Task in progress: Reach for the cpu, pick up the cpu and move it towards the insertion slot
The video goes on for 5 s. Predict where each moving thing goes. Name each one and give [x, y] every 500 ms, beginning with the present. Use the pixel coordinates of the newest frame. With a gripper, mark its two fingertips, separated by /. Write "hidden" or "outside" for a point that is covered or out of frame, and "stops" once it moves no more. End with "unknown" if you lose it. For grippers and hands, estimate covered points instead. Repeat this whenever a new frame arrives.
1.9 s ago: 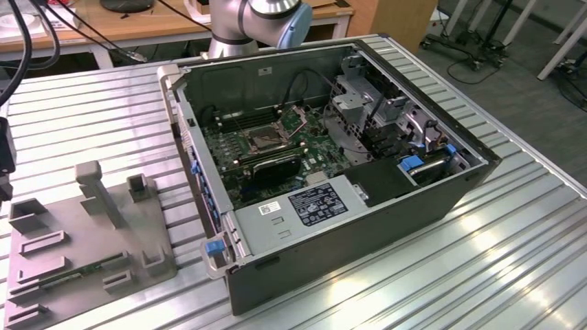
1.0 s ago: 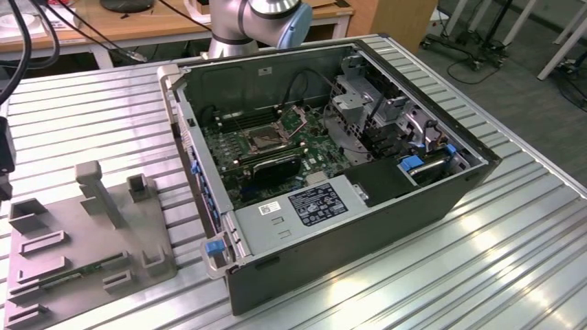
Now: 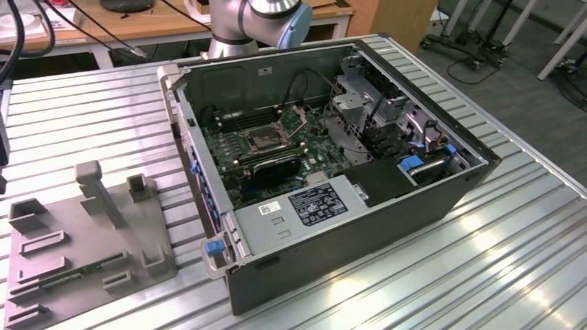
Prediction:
gripper: [2, 188]/outside outside outside outside outside outside outside outside stops

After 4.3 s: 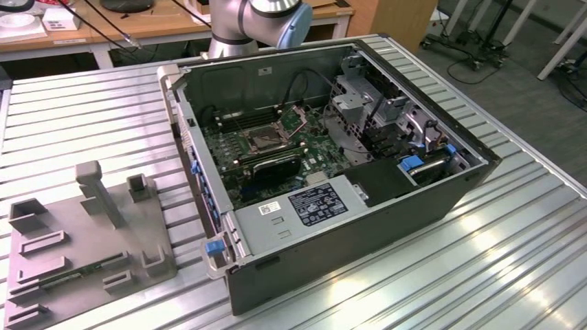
gripper: outside outside outside outside outside [1, 158]/outside [8, 157]/outside [15, 155]/outside [22, 154]/outside [29, 152]/outside [35, 151]/outside

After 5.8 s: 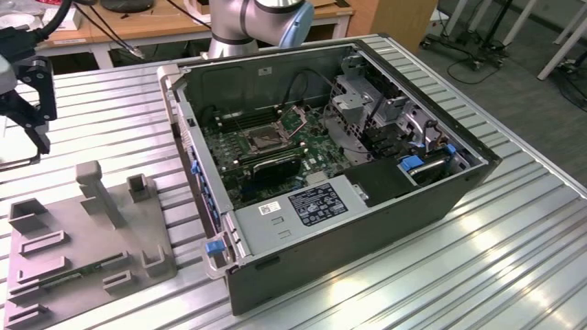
square silver CPU chip: [13, 152] [19, 151] [26, 150] [34, 149] [41, 148] [50, 146] [59, 144] [67, 142] [75, 140] [81, 139] [85, 138]
gripper: [45, 149]/outside [51, 147]/[2, 158] [58, 146]/[9, 157] [65, 145]/[17, 155] [72, 143]/[25, 153] [80, 141]/[34, 151] [90, 139]/[45, 149] [96, 138]/[52, 148] [103, 137]/[59, 146] [110, 135]/[67, 145] [116, 134]/[73, 143]

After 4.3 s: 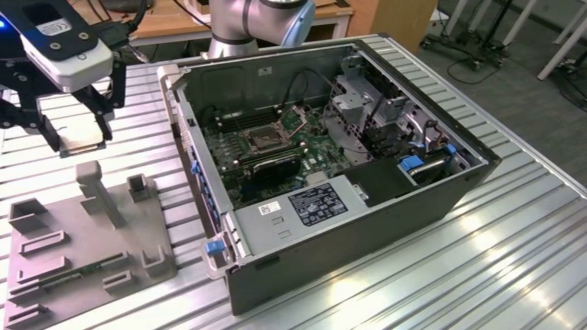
square silver CPU chip: [80, 139] [84, 138] [88, 138] [92, 137] [93, 136] [96, 136] [101, 135] [107, 134] [112, 132] [117, 131] [122, 131]
gripper: [107, 136]/[64, 145] [113, 134]/[70, 144] [118, 133]/[76, 143] [118, 133]/[76, 143] [118, 133]/[76, 143] [120, 133]/[78, 142] [126, 132]/[84, 141] [131, 131]/[90, 140] [136, 130]/[95, 139] [140, 129]/[100, 138] [144, 128]/[104, 137]

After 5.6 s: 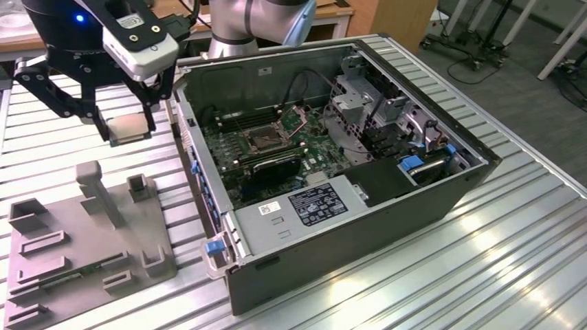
square silver CPU chip: [128, 129] [132, 128] [135, 127] [137, 127] [139, 127] [140, 127] [141, 126] [142, 126] [144, 126] [147, 125] [150, 124]
gripper: [150, 127]/[111, 135] [155, 126]/[117, 134] [157, 125]/[119, 134] [159, 125]/[121, 133] [160, 125]/[122, 133] [162, 124]/[123, 133] [162, 124]/[124, 132] [163, 124]/[125, 132] [165, 124]/[128, 132] [169, 123]/[131, 131] [171, 122]/[134, 131]

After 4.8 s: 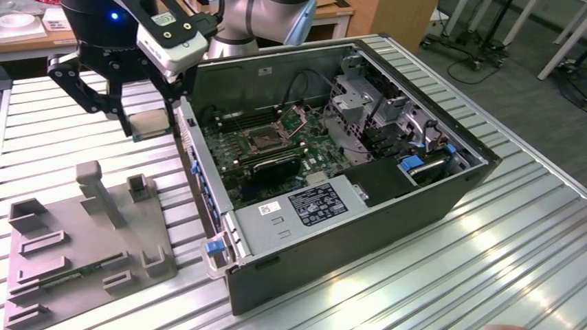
square silver CPU chip: [150, 125] [151, 124] [153, 123] [156, 123] [160, 122] [164, 121] [168, 121] [172, 119] [177, 119] [181, 118] [184, 117]
gripper: [170, 123]/[133, 131] [173, 122]/[136, 130] [174, 122]/[137, 130] [176, 121]/[139, 129] [179, 121]/[142, 129] [183, 120]/[147, 128] [187, 119]/[152, 127] [192, 118]/[156, 126] [196, 117]/[161, 125] [200, 117]/[165, 124] [203, 116]/[169, 124]

